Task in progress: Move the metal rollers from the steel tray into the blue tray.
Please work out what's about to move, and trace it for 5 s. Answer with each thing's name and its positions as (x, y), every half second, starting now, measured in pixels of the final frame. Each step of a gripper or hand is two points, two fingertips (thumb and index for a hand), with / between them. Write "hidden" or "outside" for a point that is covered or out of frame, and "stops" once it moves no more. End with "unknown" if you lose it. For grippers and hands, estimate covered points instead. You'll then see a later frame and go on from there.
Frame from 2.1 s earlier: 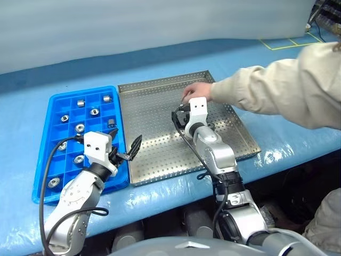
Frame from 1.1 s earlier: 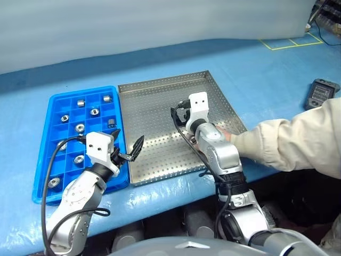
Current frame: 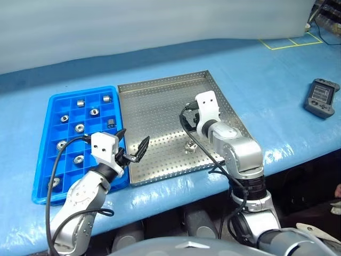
metal roller: (191, 147) (190, 146) (190, 145) (170, 136) (146, 124) (127, 129) (129, 148) (124, 149) hidden hidden hidden
metal roller: hidden hidden (209, 127) (213, 129) (218, 131) (225, 134) (230, 135) (225, 133) hidden (209, 127) hidden
slotted metal roller: hidden hidden (94, 141) (99, 138) (105, 136) (111, 133) (116, 131) (111, 132) (97, 139) stops
left gripper: (126, 129)/(149, 136) (127, 131)/(150, 138) (129, 135)/(151, 142) (117, 140)/(141, 147) (100, 146)/(127, 152) (91, 154)/(119, 158) (92, 153)/(121, 157) (107, 143)/(133, 150) (125, 136)/(148, 146) (127, 138)/(149, 148) (124, 140)/(146, 149)
right gripper: (180, 116)/(201, 110) (180, 138)/(200, 130) (181, 149)/(194, 138) (164, 141)/(174, 131) (140, 130)/(150, 120) (121, 134)/(130, 124) (122, 151)/(132, 142) (149, 115)/(169, 107) (190, 115)/(214, 114) (197, 127)/(218, 126) (187, 124)/(201, 121)
human hand: (337, 194)/(335, 196) (336, 192)/(334, 195) (336, 199)/(335, 203) outside outside outside outside outside (335, 202)/(334, 206) (333, 196)/(331, 202) (332, 195)/(330, 201)

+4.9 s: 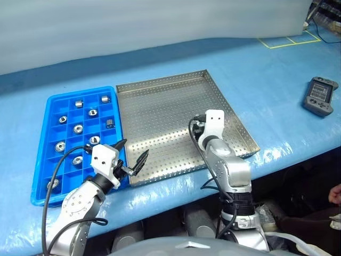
metal roller: hidden (112, 154) (125, 148) hidden (121, 149) hidden hidden hidden hidden hidden hidden
metal roller: hidden (158, 113) (120, 131) (115, 151) (111, 164) hidden hidden hidden hidden hidden hidden
slotted metal roller: (95, 140) (98, 139) hidden (121, 129) (114, 132) hidden hidden hidden (154, 102) (176, 116) (175, 117)
left gripper: (127, 139)/(149, 149) (111, 141)/(136, 148) (82, 168)/(113, 168) (82, 174)/(113, 174) (93, 155)/(123, 160) (107, 133)/(133, 141) (114, 130)/(138, 138) (117, 133)/(141, 142) (117, 134)/(141, 143) (119, 135)/(142, 144) (121, 134)/(145, 143)
right gripper: (196, 127)/(210, 125) (152, 114)/(164, 108) (116, 137)/(125, 126) (109, 158)/(119, 146) (118, 153)/(132, 137) (146, 140)/(164, 127) (164, 137)/(184, 127) (167, 138)/(187, 128) (167, 137)/(188, 127) (167, 137)/(188, 127) (167, 118)/(188, 113)
human hand: (332, 194)/(330, 201) (331, 197)/(329, 203) outside outside (336, 187)/(332, 178) (204, 144)/(200, 136) (103, 128)/(98, 123) (89, 138)/(84, 132) (153, 100)/(151, 94) (220, 114)/(218, 108) outside

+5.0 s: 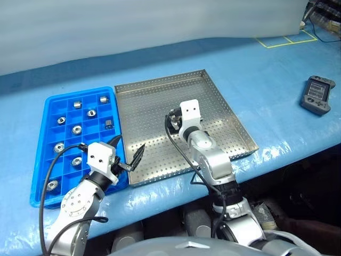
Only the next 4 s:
metal roller: hidden hidden hidden (118, 151) (128, 147) (130, 146) (131, 146) (124, 150) (113, 154)
metal roller: hidden hidden hidden (104, 168) (113, 163) (115, 162) (116, 162) (109, 166) (99, 173)
slotted metal roller: (175, 117) (175, 117) (166, 115) (145, 111) (126, 120) (121, 125) (119, 129) (115, 132) hidden
left gripper: (121, 134)/(145, 143) (121, 135)/(144, 144) (114, 138)/(139, 145) (96, 148)/(124, 151) (75, 161)/(106, 158) (75, 156)/(106, 153) (80, 147)/(110, 146) (90, 134)/(118, 137) (99, 122)/(125, 127)
right gripper: (167, 118)/(188, 113) (169, 119)/(183, 115) (161, 117)/(173, 112) (141, 116)/(151, 108) (122, 126)/(131, 115) (115, 123)/(128, 111) (111, 117)/(128, 103) (128, 120)/(147, 107) (162, 134)/(181, 124)

